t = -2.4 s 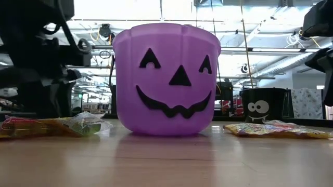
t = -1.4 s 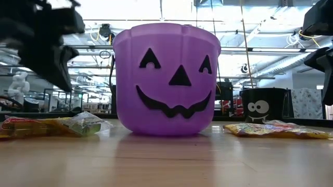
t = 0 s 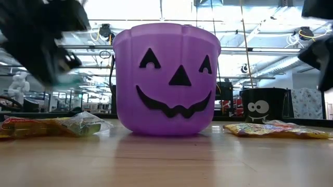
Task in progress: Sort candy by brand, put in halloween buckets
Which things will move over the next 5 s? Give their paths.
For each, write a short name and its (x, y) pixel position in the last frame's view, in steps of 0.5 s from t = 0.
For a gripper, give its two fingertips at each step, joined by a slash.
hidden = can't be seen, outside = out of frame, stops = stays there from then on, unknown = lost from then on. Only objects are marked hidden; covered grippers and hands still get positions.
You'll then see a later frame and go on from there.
teal wrapped candy: (68, 82) (97, 56) (127, 31) (156, 6) hidden hidden hidden (231, 23) (231, 2) (257, 44) hidden
robot's left gripper: (52, 89)/(51, 89) outside (158, 4)/(158, 4) (159, 2)/(158, 2) outside outside outside stops
robot's right gripper: outside/(323, 92) outside outside outside outside outside outside (225, 20)/(226, 19) outside (249, 41)/(251, 40) (256, 72)/(262, 70)

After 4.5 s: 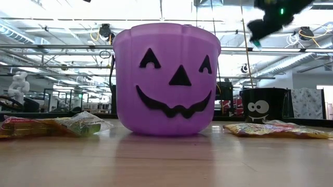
robot's left gripper: outside outside outside outside outside (140, 23)/(141, 22) (131, 41)/(136, 40) (136, 42)/(141, 34) (138, 32)/(143, 22) stops
robot's right gripper: (249, 41)/(251, 40) (256, 72)/(262, 70) (250, 53)/(254, 58) (251, 48)/(253, 52) (246, 44)/(251, 46) (240, 52)/(246, 51) (246, 61)/(252, 61) (251, 73)/(259, 74) (249, 94)/(256, 95) (254, 99)/(261, 100) (251, 102)/(258, 103)

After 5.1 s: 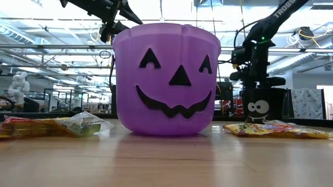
robot's left gripper: (137, 33)/(142, 23) (137, 33)/(142, 23) (137, 33)/(142, 24) (137, 33)/(142, 24) (137, 33)/(142, 24) (136, 35)/(141, 26) (136, 36)/(140, 27) (123, 38)/(127, 26) (115, 31)/(117, 17) (114, 33)/(117, 20) (114, 35)/(118, 22)
robot's right gripper: (251, 102)/(258, 103) (250, 108)/(259, 109) (252, 108)/(255, 109) (255, 104)/(255, 104) (246, 62)/(246, 62) outside outside (247, 1)/(252, 21) (304, 77)/(320, 82) (272, 114)/(291, 118) (281, 130)/(288, 131)

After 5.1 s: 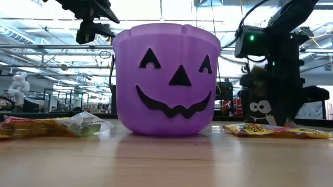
red candy in clear wrapper: (282, 124) (246, 50) hidden hidden hidden hidden hidden hidden hidden hidden (177, 21)
robot's left gripper: (114, 36)/(118, 23) (118, 39)/(123, 28) (128, 42)/(133, 32) (134, 39)/(139, 29) (132, 30)/(138, 20) (132, 29)/(138, 20) (128, 31)/(134, 22) (129, 30)/(136, 21) (137, 24)/(142, 13) (101, 44)/(108, 31) (53, 39)/(59, 23)
robot's right gripper: (280, 126)/(284, 127) (235, 38)/(235, 39) outside outside outside outside outside outside outside outside (176, 23)/(178, 36)

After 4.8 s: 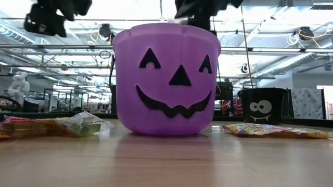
yellow candy packet: (56, 126) (56, 126) (56, 126) (60, 100) (64, 73) (68, 51) hidden hidden hidden hidden hidden
robot's left gripper: (66, 38)/(73, 22) (25, 43)/(25, 24) (52, 91)/(32, 80) (51, 122)/(32, 119) (48, 131)/(44, 131) (65, 42)/(65, 41) outside outside outside outside outside
robot's right gripper: (178, 15)/(179, 22) outside/(182, 10) outside outside/(199, 5) outside/(200, 7) outside/(198, 11) outside/(189, 0) outside outside/(190, 4) stops

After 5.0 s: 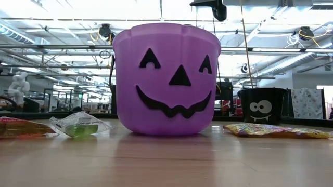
yellow printed candy packet: (301, 133) (301, 133) (301, 133) (301, 133) (301, 133) (301, 133) (301, 133) (301, 133) (301, 133) (302, 133) (310, 117)
robot's left gripper: outside (159, 2)/(160, 2) (169, 64)/(170, 63) (162, 62)/(171, 55) (148, 12)/(154, 2) outside outside (127, 3)/outside (124, 6)/outside stops
robot's right gripper: outside/(190, 3) outside outside/(215, 2) outside/(217, 6) (230, 17)/(233, 24) (237, 3)/(237, 4) (283, 7)/(281, 15) (290, 69)/(284, 78) (289, 109)/(284, 114) (317, 144)/(300, 142) (320, 137)/(319, 137)

